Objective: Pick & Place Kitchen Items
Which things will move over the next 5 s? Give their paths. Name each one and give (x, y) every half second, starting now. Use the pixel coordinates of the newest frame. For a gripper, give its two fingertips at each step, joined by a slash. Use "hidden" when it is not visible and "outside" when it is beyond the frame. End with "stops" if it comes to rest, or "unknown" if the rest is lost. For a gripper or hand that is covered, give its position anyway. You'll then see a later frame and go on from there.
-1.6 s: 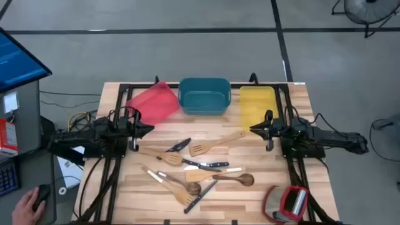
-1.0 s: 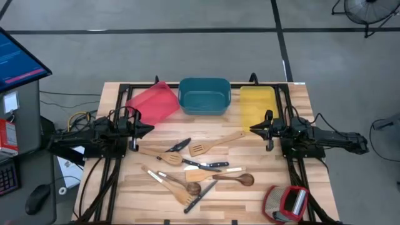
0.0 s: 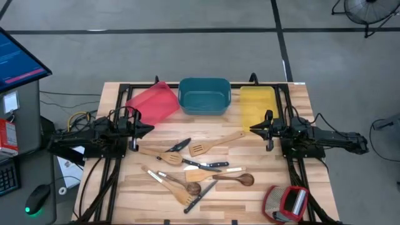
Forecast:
robot's right gripper: (249, 129)/(249, 127) (249, 128)/(249, 126) (249, 129)/(249, 126) (249, 129)/(249, 126) (249, 129)/(249, 127) (251, 126)/(251, 124) (261, 98)/(263, 95) (231, 93)/(237, 82) (219, 125)/(220, 114) (213, 145)/(212, 135) (216, 148)/(215, 137)

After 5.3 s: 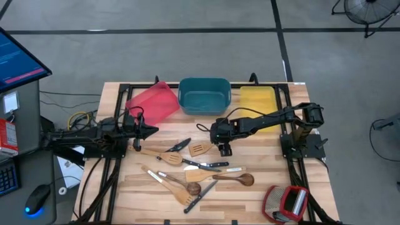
slotted wooden spatula: (215, 144) (215, 144) (215, 144) (215, 144) (215, 143) (212, 135) (216, 120) (225, 114) (226, 109) (243, 96) (258, 104)
robot's right gripper: (217, 146)/(216, 136) (221, 146)/(219, 136) (222, 146)/(221, 137) (222, 145)/(222, 141) (223, 145)/(222, 142) (219, 138)/(219, 134) (220, 125)/(220, 121) (232, 127)/(230, 122) (227, 118)/(226, 113) (249, 102)/(252, 100) (261, 109)/(264, 107)

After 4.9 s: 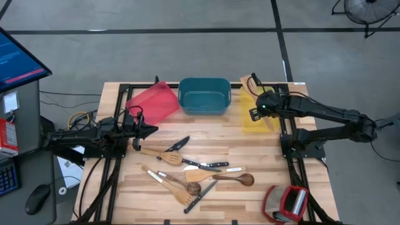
slotted wooden spatula: (257, 103) (263, 107) (264, 109) (261, 112) stops
robot's right gripper: (259, 107)/(262, 106) (262, 112)/(266, 111) (263, 113)/(267, 112) (262, 113)/(268, 111) (246, 112)/(252, 109) (222, 137)/(224, 129) (208, 157)/(210, 147) (187, 164)/(188, 153) (190, 164)/(191, 154) (190, 165)/(192, 156) (191, 162)/(191, 159)

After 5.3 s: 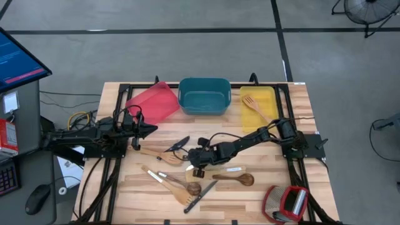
slim black knife: (201, 162) (197, 156) (211, 170) (226, 183) (198, 127) (199, 96) (200, 97) (200, 97) stops
robot's right gripper: (191, 160)/(192, 156) (187, 155)/(187, 150) (198, 166)/(197, 159) (217, 185)/(214, 178) (193, 125)/(194, 119) (185, 93)/(187, 88) (189, 91)/(190, 87) (193, 98)/(195, 94) stops

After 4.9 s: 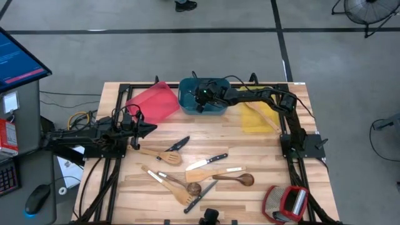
steel knife with riveted black handle: (207, 162) (207, 162) (207, 162) (207, 162) (207, 160) (208, 159) (206, 154) (204, 149) (235, 192) (260, 212) (236, 176)
robot's right gripper: (194, 96)/(196, 93) (193, 98)/(196, 92) (195, 106)/(197, 95) (203, 155)/(201, 145) (213, 161)/(211, 153) (212, 159)/(211, 153) (210, 156)/(209, 152) (199, 152)/(199, 147) (231, 191)/(228, 184) (260, 217)/(255, 210) (251, 209)/(246, 202)

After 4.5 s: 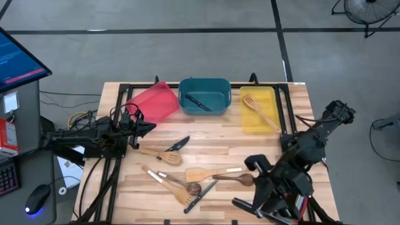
steel knife with riveted black handle: (260, 212) (236, 176) (211, 139) (196, 116) (202, 92) (204, 88) (204, 93) (203, 97) (205, 99) stops
robot's right gripper: (260, 217)/(255, 210) (251, 209)/(246, 202) (204, 132)/(206, 126) (192, 121)/(194, 117) (200, 94)/(202, 90) (206, 91)/(208, 88) (207, 97)/(209, 94) (204, 100)/(205, 97) (204, 101)/(206, 95) (206, 113)/(208, 104) (223, 170)/(222, 160)

